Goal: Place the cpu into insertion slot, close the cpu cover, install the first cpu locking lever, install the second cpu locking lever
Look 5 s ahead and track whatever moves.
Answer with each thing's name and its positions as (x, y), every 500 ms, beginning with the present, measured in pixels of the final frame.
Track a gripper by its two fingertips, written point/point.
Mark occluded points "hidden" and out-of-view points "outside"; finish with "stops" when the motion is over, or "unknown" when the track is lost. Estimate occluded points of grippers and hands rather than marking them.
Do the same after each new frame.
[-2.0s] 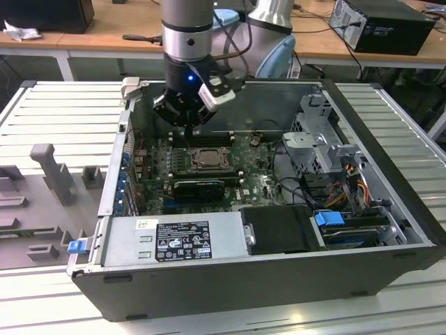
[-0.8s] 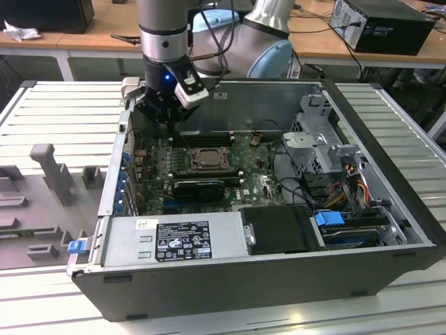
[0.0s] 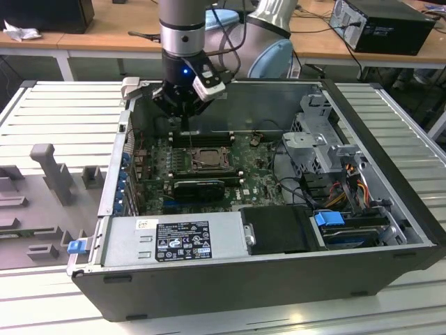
thin metal CPU locking lever: (190, 136) (201, 140) (206, 142) (206, 142) (206, 142) (206, 143) (207, 144) (207, 146) stops
gripper: (183, 131)/(183, 131) (194, 128)/(193, 129) (194, 129)/(193, 129) (194, 132)/(194, 132) (204, 137)/(204, 137) (209, 138)/(209, 138) (215, 141)/(215, 141) (215, 143)/(215, 143) (215, 144)/(215, 144) stops

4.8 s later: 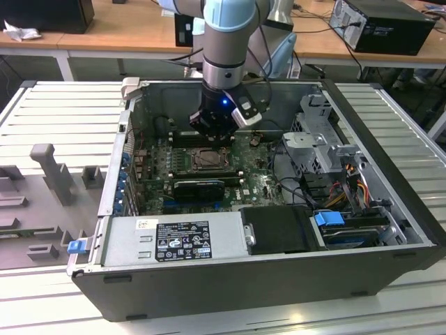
gripper: (216, 148)/(215, 148) (216, 147)/(216, 147) (216, 141)/(216, 141) (217, 142)/(216, 142) (217, 142)/(216, 142) (217, 143)/(216, 143) (217, 143)/(217, 143) (217, 139)/(217, 139) (218, 140)/(217, 140) (218, 143)/(218, 143) (219, 146)/(218, 146)

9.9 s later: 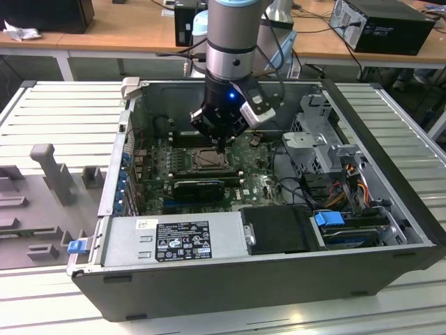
gripper: (220, 151)/(220, 151) (221, 154)/(220, 154) (221, 158)/(221, 158) (220, 157)/(220, 157) (220, 157)/(220, 157) (220, 157)/(220, 158) (220, 158)/(220, 158) (220, 157)/(220, 157) (220, 159)/(220, 159) (220, 162)/(219, 162) (216, 163)/(216, 163)

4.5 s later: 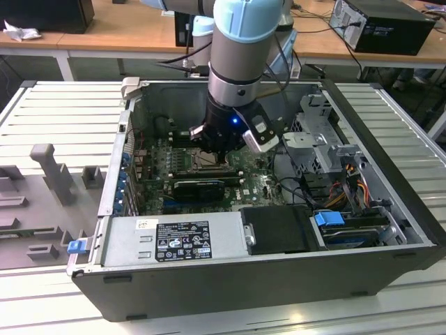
gripper: (220, 162)/(219, 162) (216, 163)/(216, 163) (204, 166)/(203, 166) (199, 168)/(199, 168) (196, 162)/(196, 163) (195, 166)/(195, 166) (194, 168)/(194, 168) (194, 170)/(194, 170) (192, 171)/(192, 171) stops

